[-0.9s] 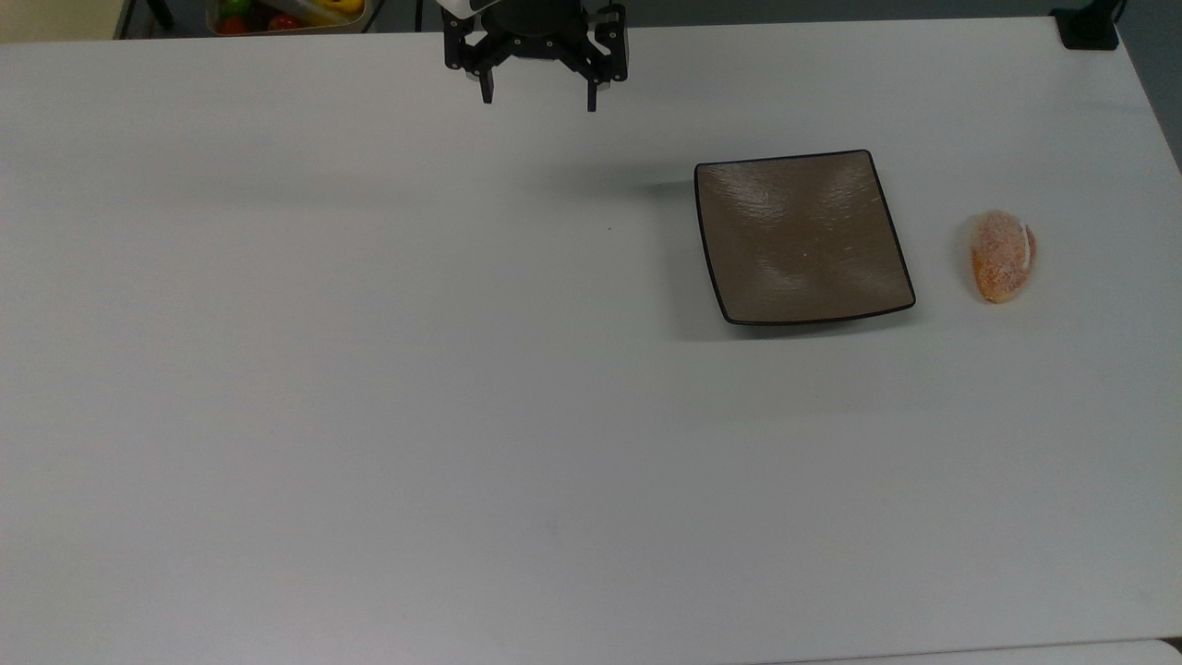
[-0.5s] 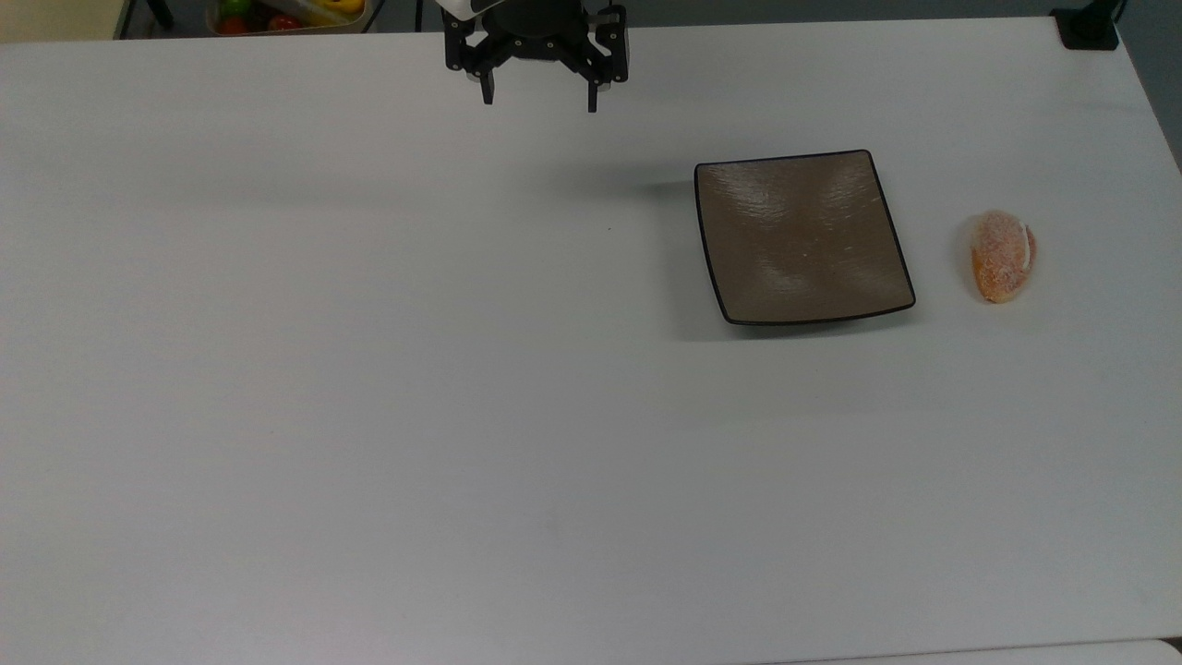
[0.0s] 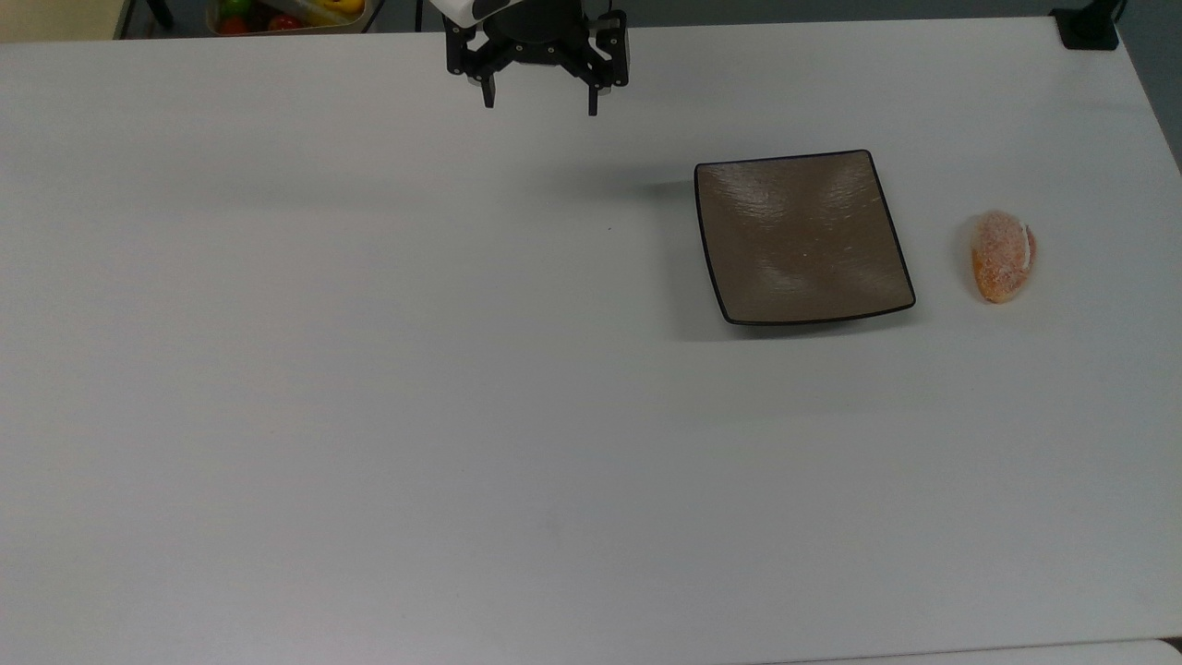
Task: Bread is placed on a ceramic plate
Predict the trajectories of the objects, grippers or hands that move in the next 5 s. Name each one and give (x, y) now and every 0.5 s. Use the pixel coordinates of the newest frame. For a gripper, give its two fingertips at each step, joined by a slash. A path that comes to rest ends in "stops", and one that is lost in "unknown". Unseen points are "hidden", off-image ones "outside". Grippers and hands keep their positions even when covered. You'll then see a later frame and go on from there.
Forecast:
oval bread roll: (1003, 257) (1003, 257) (1003, 257) (1003, 257) (1003, 257) (1003, 257) (1003, 257) (1003, 257) (1004, 260) (1028, 248) (995, 200)
gripper: (495, 100)/(590, 107) (526, 98)/(621, 104) (650, 78)/(749, 78) (816, 128)/(910, 117) (928, 143)/(1017, 126) (969, 191)/(1054, 175) (979, 245)/(1059, 233) (981, 251)/(1058, 239) (998, 262)/(1027, 257) (1031, 250)/(1052, 247) (990, 198)/(1015, 196)

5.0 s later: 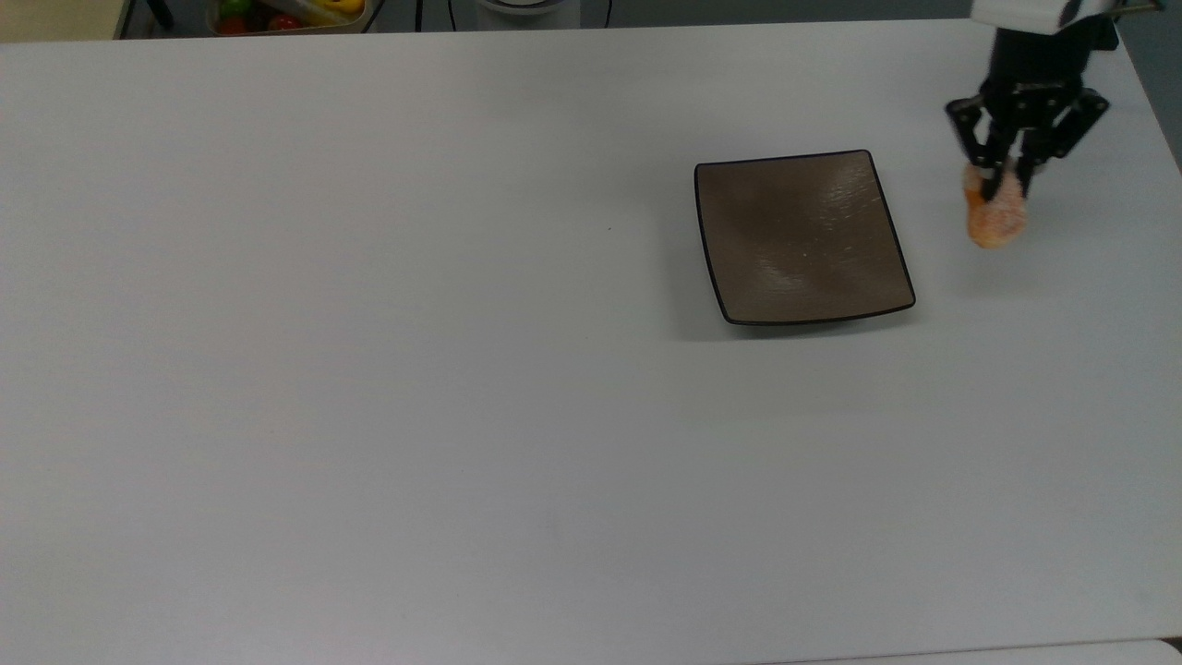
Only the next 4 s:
oval bread roll: (995, 199) (878, 207) (816, 225) stops
gripper: (990, 198)/(1015, 196) (855, 199)/(878, 199) (801, 220)/(843, 221) (791, 214)/(866, 215) (737, 180)/(817, 189) (606, 80)/(689, 83) (500, 70)/(590, 83) (472, 75)/(568, 79) (461, 79)/(556, 83)

